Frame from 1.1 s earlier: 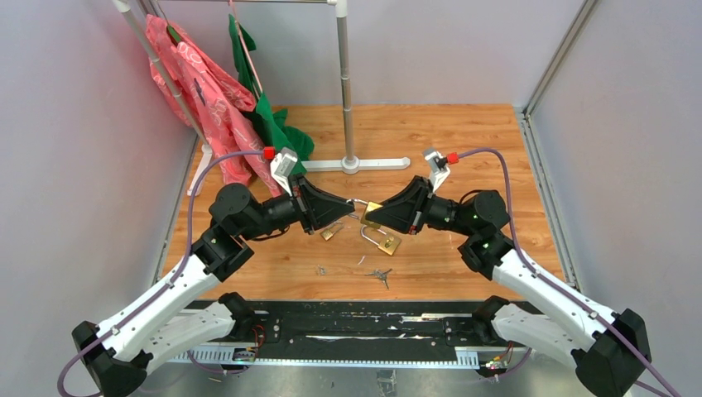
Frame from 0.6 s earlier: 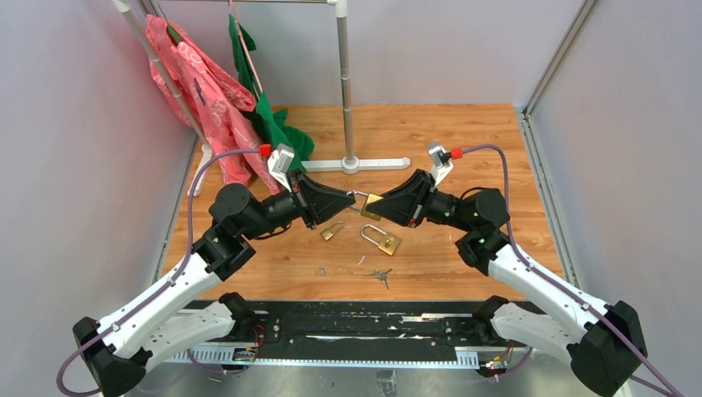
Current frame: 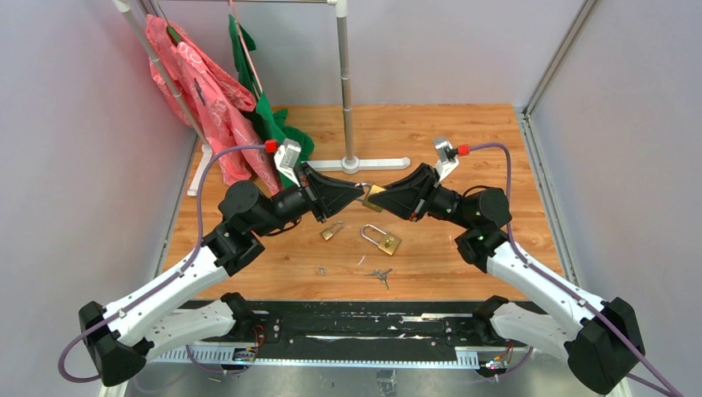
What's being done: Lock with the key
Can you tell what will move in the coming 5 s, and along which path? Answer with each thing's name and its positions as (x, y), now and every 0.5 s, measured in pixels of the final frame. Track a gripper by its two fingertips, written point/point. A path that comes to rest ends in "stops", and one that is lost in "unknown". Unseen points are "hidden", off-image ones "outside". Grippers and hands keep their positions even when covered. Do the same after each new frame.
brass padlock: (372, 196) (375, 195) (380, 193) (385, 191) (386, 193) (385, 194) (381, 192) (377, 189) (373, 185) (375, 188) (407, 218)
small single key: hidden hidden hidden hidden hidden hidden hidden hidden hidden (409, 204) (463, 203)
robot's left gripper: (367, 193)/(367, 193) (363, 190)/(367, 195) (353, 205)/(363, 216) (366, 187)/(376, 197) (377, 182)/(379, 184) (378, 182)/(379, 182) (372, 179)/(373, 179) (366, 175)/(367, 175) (366, 173)/(366, 174) (350, 160)/(351, 160) (407, 213)/(407, 213)
robot's right gripper: (367, 195)/(367, 193) (369, 194)/(369, 192) (387, 188)/(388, 187) (385, 190)/(385, 189) (385, 191)/(385, 190) (384, 191)/(384, 190) (386, 197)/(388, 192) (388, 197)/(390, 193) (387, 195)/(387, 195) (400, 214)/(400, 214) (470, 211)/(470, 211)

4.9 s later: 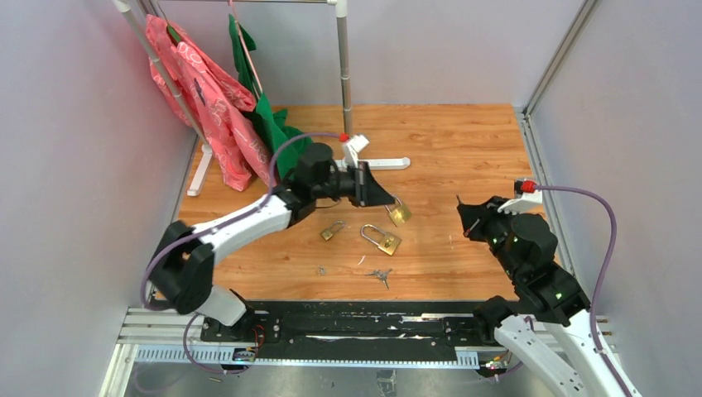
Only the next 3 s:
brass padlock: (398, 212) (445, 243) stops
small single key: (458, 201) (482, 214) (476, 217) (471, 223) (446, 249) (435, 265) (434, 269)
robot's left gripper: (394, 200)/(395, 200) (445, 231)/(445, 231) (446, 232)/(448, 232) (429, 222)/(446, 225) (397, 174)/(419, 182) (346, 189)/(372, 198) (329, 185)/(356, 194)
robot's right gripper: (461, 205)/(461, 205) (485, 218)/(485, 218) (479, 221)/(479, 221) (474, 226)/(474, 226) (446, 253)/(446, 253) (434, 266)/(440, 268) (439, 240)/(464, 249)

